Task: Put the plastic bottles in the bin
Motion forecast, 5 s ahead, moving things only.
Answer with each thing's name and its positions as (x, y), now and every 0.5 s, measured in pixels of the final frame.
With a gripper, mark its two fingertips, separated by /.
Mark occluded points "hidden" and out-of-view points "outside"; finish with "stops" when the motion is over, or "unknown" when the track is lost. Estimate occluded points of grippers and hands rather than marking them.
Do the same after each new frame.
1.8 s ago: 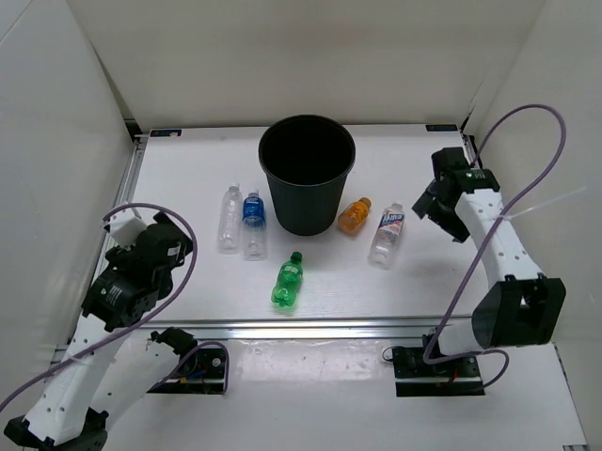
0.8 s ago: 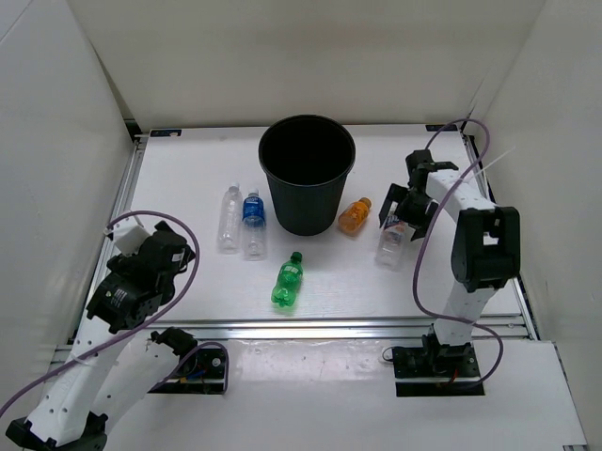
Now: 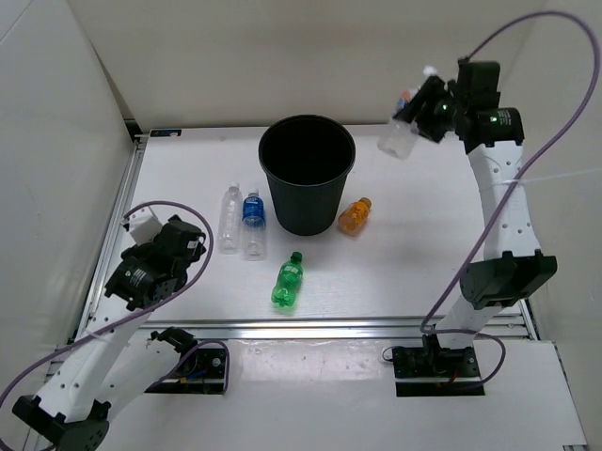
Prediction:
clear bottle with blue and orange label: (406, 115) (315, 162) (303, 179) (305, 185) stops
orange bottle: (354, 216) (354, 216) (354, 216) (354, 216) (353, 215) (360, 212) (384, 175) (359, 127) hidden hidden hidden
robot's left gripper: (159, 264)/(189, 243) (170, 248)/(202, 231) (170, 233)/(203, 220) (175, 242)/(207, 226) (174, 245)/(205, 231) (175, 245)/(206, 231) (176, 243)/(207, 229) (178, 239)/(210, 225) (191, 223)/(221, 209) (212, 223)/(240, 214) (214, 222)/(241, 212)
robot's right gripper: (394, 117)/(410, 128) (306, 115)/(332, 122) (392, 134)/(416, 156) (365, 187)/(383, 209) (354, 198)/(370, 220) (351, 206)/(360, 218) (395, 172)/(406, 187) (351, 86)/(361, 99) (329, 125)/(350, 142) (344, 128)/(365, 145) (353, 129)/(372, 147)

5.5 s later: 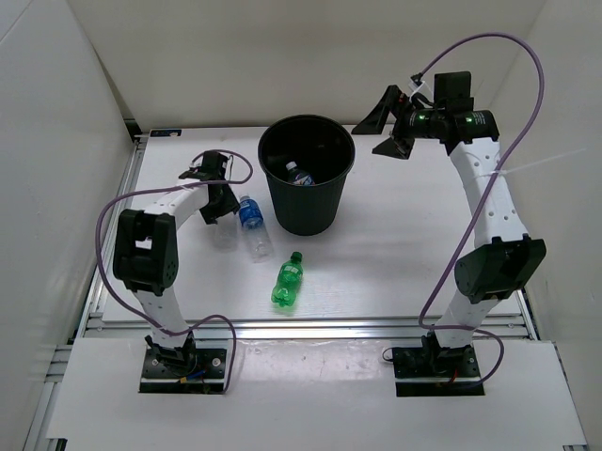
clear unlabelled bottle: (224, 217) (247, 163) (296, 91) (293, 147) (302, 177) (317, 177) (320, 177) stops
clear bottle with blue label: (254, 226) (255, 226) (258, 226) (257, 226) (257, 226) (258, 226) (246, 220) (224, 124) (257, 109) (304, 153) (307, 155)
robot's left gripper: (217, 221)/(233, 213) (201, 145)/(218, 132) (280, 103)/(299, 94) (222, 141)/(253, 125) (218, 227)/(243, 211) (234, 227)/(257, 212) (247, 232)/(260, 224) (215, 131)/(229, 120) (281, 105)/(298, 99) (229, 128)/(263, 118) (151, 216)/(183, 193)
robot's right gripper: (353, 131)/(372, 150) (352, 139)/(371, 158) (353, 139)/(372, 157) (362, 137)/(381, 156) (359, 139)/(378, 159) (359, 139)/(377, 159) (357, 141)/(375, 161) (355, 142)/(373, 162) (357, 142)/(375, 162) (365, 168)/(384, 189) (327, 246)/(349, 263)

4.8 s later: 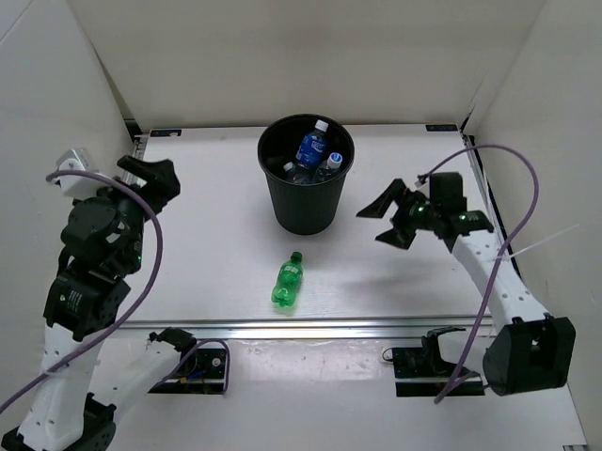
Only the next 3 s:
black bin: (307, 174) (301, 171) (290, 167) stops
clear bottle with blue and orange label: (304, 186) (299, 183) (290, 179) (288, 178) hidden hidden hidden
clear unlabelled bottle: (323, 175) (318, 172) (306, 167) (303, 167) (304, 166) (305, 165) (310, 161)
clear bottle with blue label: (308, 155) (306, 154) (297, 150) stops
green bottle: (288, 281) (288, 281) (288, 281) (319, 279) (319, 241) (281, 178) (270, 160)
robot's left gripper: (140, 182)/(171, 160) (147, 240)/(179, 217) (142, 252)/(175, 230) (141, 256)/(174, 234) (155, 264)/(187, 243) (166, 257)/(197, 237) (167, 258)/(198, 238)
robot's right gripper: (358, 214)/(375, 236) (293, 261)/(321, 269) (283, 274)/(311, 281) (302, 283)/(320, 290) (315, 145)/(335, 155) (275, 125)/(303, 133) (359, 140)/(386, 158)

